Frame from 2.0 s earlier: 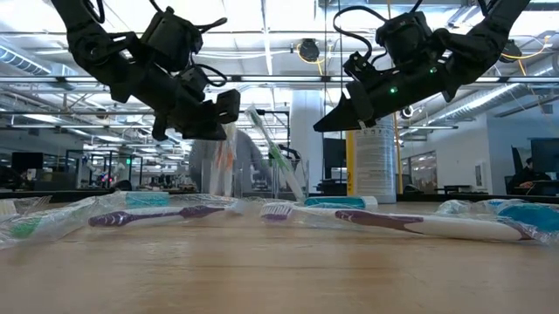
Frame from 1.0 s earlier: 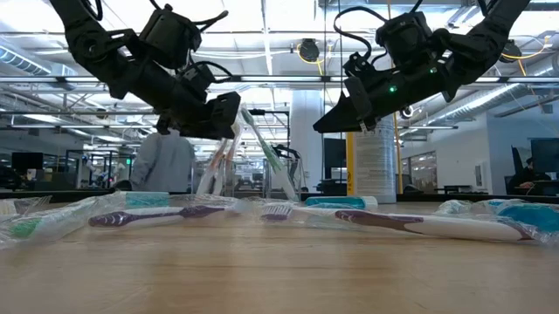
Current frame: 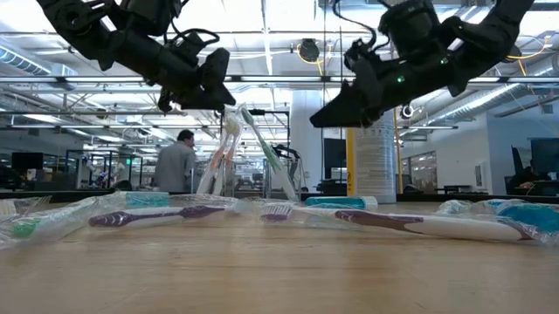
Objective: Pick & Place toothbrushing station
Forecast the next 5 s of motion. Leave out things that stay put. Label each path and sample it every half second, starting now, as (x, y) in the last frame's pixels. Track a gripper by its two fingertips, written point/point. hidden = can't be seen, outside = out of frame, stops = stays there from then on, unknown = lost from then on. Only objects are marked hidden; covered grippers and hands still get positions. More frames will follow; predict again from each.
wrapped green toothbrush: (479, 209) (479, 209) (479, 209) (479, 209) (476, 210) (474, 210) (468, 210) (449, 210) (440, 209) (440, 209) (425, 199)
robot's left gripper: (226, 106)/(236, 101) (232, 100)/(241, 94) stops
robot's right gripper: (312, 118)/(315, 121) (305, 77)/(304, 84) (321, 87)/(320, 98) (411, 185)/(417, 192) (446, 187)/(455, 192) (472, 183)/(482, 189) (444, 204)/(455, 213) (441, 210)/(441, 211) (415, 149)/(415, 149) (425, 179)/(416, 176) (432, 208)/(417, 202)

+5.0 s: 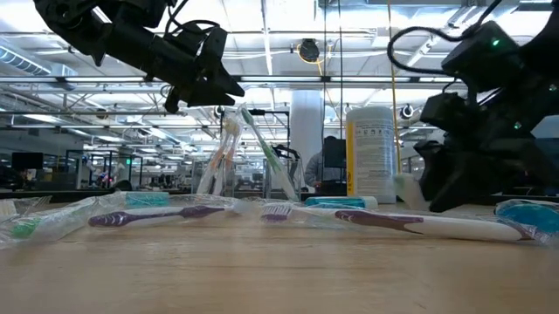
wrapped green toothbrush: (425, 199) (396, 190) (368, 182) (341, 168) (316, 130) (314, 139) (296, 116) (298, 118) (305, 126) (301, 117) (297, 108)
robot's left gripper: (236, 101)/(245, 93) (236, 101)/(245, 93) (236, 101)/(245, 93) (248, 89)/(255, 77) (278, 75)/(281, 54) (309, 115)/(316, 95) (304, 128)/(312, 111) (305, 127)/(307, 122) (305, 127)/(306, 126) (301, 131)/(302, 130) (301, 106)/(302, 106)
robot's right gripper: (432, 208)/(417, 202) (438, 221)/(424, 215) (420, 208)/(416, 206) (390, 172)/(386, 170) (366, 141)/(363, 137) (357, 132)/(354, 128) (343, 104)/(341, 100) (344, 108)/(342, 103) (348, 118)/(342, 105) (340, 98)/(339, 90) (333, 91)/(336, 92)

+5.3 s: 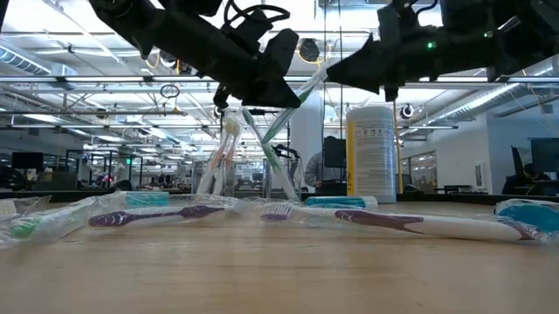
wrapped green toothbrush: (295, 102) (298, 91) (301, 80) (301, 79) (303, 87) (305, 94) (300, 90) (291, 83) (287, 96) (283, 108) (283, 122)
robot's left gripper: (297, 103)/(298, 102) (303, 84)/(304, 83) (305, 71)/(307, 70) (305, 76)/(305, 76) (302, 82)/(305, 80) (300, 91)/(304, 89) (285, 78)/(300, 72) (265, 18)/outside outside outside outside
robot's right gripper: (328, 71)/(331, 76) (325, 67)/(327, 76) (310, 64)/(315, 80) (305, 60)/(309, 71) (306, 68)/(307, 69) (306, 77)/(307, 78) (306, 77)/(307, 78) (285, 81)/(285, 81) (281, 102)/(282, 103) (281, 93)/(282, 94) (281, 98)/(282, 98)

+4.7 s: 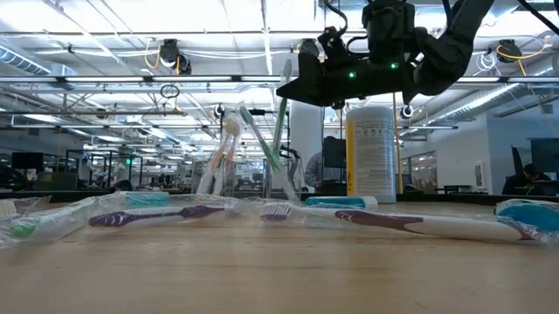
wrapped green toothbrush: (281, 113) (284, 128) (287, 138) (292, 147) (296, 147) stops
small blue mouthwash bottle: (141, 201) (141, 201) (141, 201) (141, 201) (141, 201) (141, 201) (141, 201) (141, 201) (141, 201) (144, 201) (150, 189)
robot's left gripper: outside outside outside outside (203, 53)/(210, 42) (157, 123)/(165, 120) (126, 156)/(139, 152) (127, 176)/(141, 172) (120, 204)/(131, 198) (126, 201)/(135, 195) (123, 199)/(132, 196)
robot's right gripper: (281, 93)/(282, 93) (282, 107)/(283, 108) (284, 117)/(285, 117) (290, 138)/(293, 138) (298, 121)/(304, 122) (346, 99)/(349, 102) stops

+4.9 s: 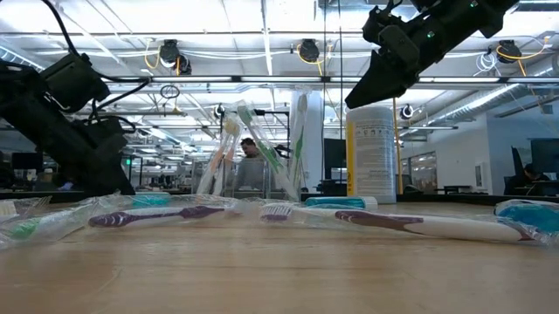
small blue mouthwash bottle: (145, 201) (169, 141) (194, 82) (222, 49) (227, 71) (245, 122) (256, 116) (239, 123) (249, 140) (244, 172) (249, 175)
robot's left gripper: (122, 199)/(133, 196) (130, 194)/(135, 192) (181, 89)/(181, 82) (204, 52)/(205, 46) (207, 66)/(205, 64) (226, 112)/(222, 117) (249, 94)/(244, 101) (231, 104)/(222, 109) (243, 121)/(234, 124) (241, 152)/(232, 154) (245, 156)/(236, 159)

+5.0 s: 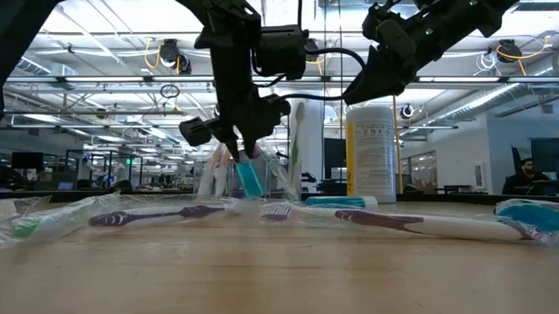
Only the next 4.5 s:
wrapped green toothbrush: (296, 148) (307, 151) stops
small blue mouthwash bottle: (249, 175) (259, 174) stops
clear toothbrush holder: (248, 180) (259, 180) stops
robot's left gripper: (245, 156)/(236, 159) (254, 155)/(246, 159) (266, 149)/(248, 159) (276, 134)/(259, 147) (268, 77)/(263, 90) (216, 47)/(218, 47) (230, 87)/(233, 80) (227, 101)/(227, 77) (219, 194)/(230, 182) (224, 216)/(229, 212)
robot's right gripper: (345, 95)/(348, 99) (345, 95)/(348, 99) (343, 93)/(346, 97) (343, 93)/(346, 97) (339, 93)/(341, 97) (339, 87)/(339, 91) (350, 69)/(343, 77) (350, 70)/(344, 77) (350, 70)/(344, 78) (375, 115)/(367, 120)

